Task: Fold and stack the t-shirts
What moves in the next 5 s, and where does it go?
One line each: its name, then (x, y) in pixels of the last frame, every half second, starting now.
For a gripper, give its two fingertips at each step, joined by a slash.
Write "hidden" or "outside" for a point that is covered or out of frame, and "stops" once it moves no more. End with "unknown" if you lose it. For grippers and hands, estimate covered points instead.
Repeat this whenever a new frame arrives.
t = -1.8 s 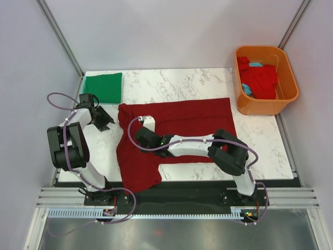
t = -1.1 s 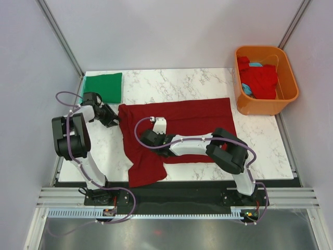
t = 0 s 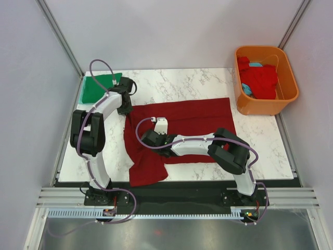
robot's left gripper: (126, 114)/(126, 114) (133, 117)/(137, 116) (117, 104)/(122, 102) (117, 118)/(120, 116) (119, 116)/(121, 113) (120, 113)/(121, 111) (120, 111)/(120, 111) (115, 109)/(115, 109) (112, 100)/(112, 100) (115, 113)/(117, 112) (116, 114)/(119, 112)

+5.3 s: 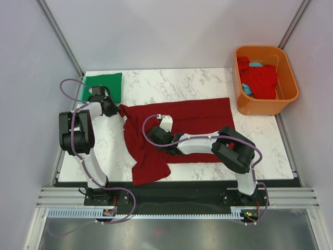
robot's left gripper: (117, 112)/(120, 110) (119, 110)/(119, 110) (121, 108)/(121, 108) (116, 100)/(116, 100) (115, 100)/(117, 99) (118, 111)/(124, 109) (125, 142)/(131, 139) (120, 144)/(120, 144) (110, 148)/(114, 146) (124, 124)/(131, 121) (133, 118)/(133, 118)
robot's right gripper: (158, 142)/(160, 142) (159, 142)/(161, 142) (161, 141)/(163, 141) (161, 141)/(163, 141) (159, 142)/(162, 141) (163, 131)/(166, 131) (177, 134)/(181, 134) (185, 133)/(189, 133) (192, 138)/(196, 138) (182, 131)/(186, 132) (179, 129)/(183, 129)

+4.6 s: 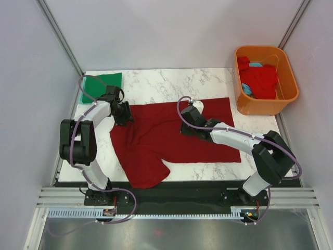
robot's left gripper: (127, 125)/(134, 122) (131, 119)/(131, 119) (120, 123)/(120, 123) (115, 124)/(120, 121) (123, 112)/(128, 110) (117, 113)/(122, 112) (119, 113)/(120, 113) (114, 120)/(114, 120) (112, 121)/(116, 119) (113, 107)/(120, 104) (113, 110)/(115, 110)
robot's right gripper: (181, 129)/(185, 130) (179, 128)/(183, 129) (178, 129)/(182, 129) (178, 129)/(182, 130) (183, 124)/(188, 124) (202, 115)/(205, 116) (207, 115)/(210, 116) (208, 115)/(211, 115) (208, 115)/(211, 115) (208, 114)/(211, 115) (211, 113)/(214, 115)

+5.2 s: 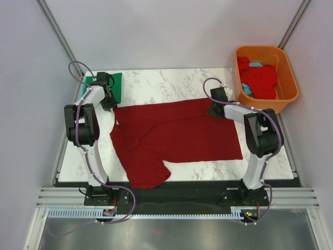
robot's left gripper: (111, 111)/(114, 110) (114, 112)/(119, 109) (108, 107)/(115, 103) (131, 124)/(136, 121) (130, 128)/(135, 124) (125, 124)/(130, 121) (129, 147)/(134, 144) (129, 151)/(134, 148) (132, 145)/(132, 145) (132, 135)/(132, 135) (132, 111)/(132, 111)
robot's right gripper: (212, 113)/(215, 114) (212, 113)/(215, 114) (195, 113)/(199, 113) (163, 119)/(167, 118) (146, 125)/(151, 122) (153, 124)/(157, 123) (156, 128)/(161, 128) (157, 129)/(161, 129) (156, 129)/(161, 129) (156, 129)/(161, 128) (150, 125)/(155, 124)

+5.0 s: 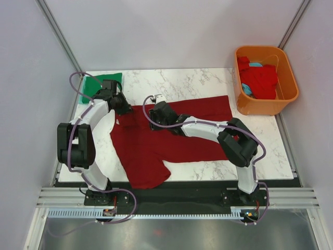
robot's left gripper: (132, 111)/(132, 111) (132, 110)/(132, 110) (132, 110)/(132, 110) (132, 112)/(132, 112) (128, 117)/(128, 117) (128, 136)/(128, 136) (128, 147)/(129, 145) (123, 129)/(127, 126) (129, 117)/(133, 115) (127, 111)/(132, 109) (121, 105)/(128, 101)
robot's right gripper: (150, 125)/(154, 124) (141, 129)/(144, 126) (141, 128)/(145, 125) (145, 127)/(145, 127) (147, 123)/(147, 123) (154, 132)/(154, 132) (156, 137)/(156, 137) (160, 135)/(162, 134) (182, 110)/(185, 109) (198, 107)/(201, 107) (200, 101)/(204, 102)

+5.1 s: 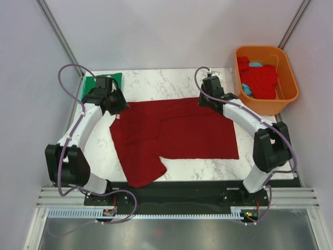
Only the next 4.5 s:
robot's left gripper: (122, 111)/(129, 107) (123, 148)/(129, 144) (108, 132)/(112, 125) (108, 125)/(111, 118) (108, 124)/(111, 117) (106, 126)/(110, 120) (117, 141)/(123, 136) (125, 143)/(130, 138) (127, 141)/(132, 135) (125, 137)/(130, 133)
robot's right gripper: (200, 102)/(205, 103) (167, 154)/(172, 151) (144, 185)/(146, 176) (142, 186)/(142, 175) (141, 180)/(141, 180) (134, 153)/(134, 153) (148, 138)/(150, 136) (145, 158)/(150, 152) (145, 163)/(148, 158) (153, 150)/(153, 150)

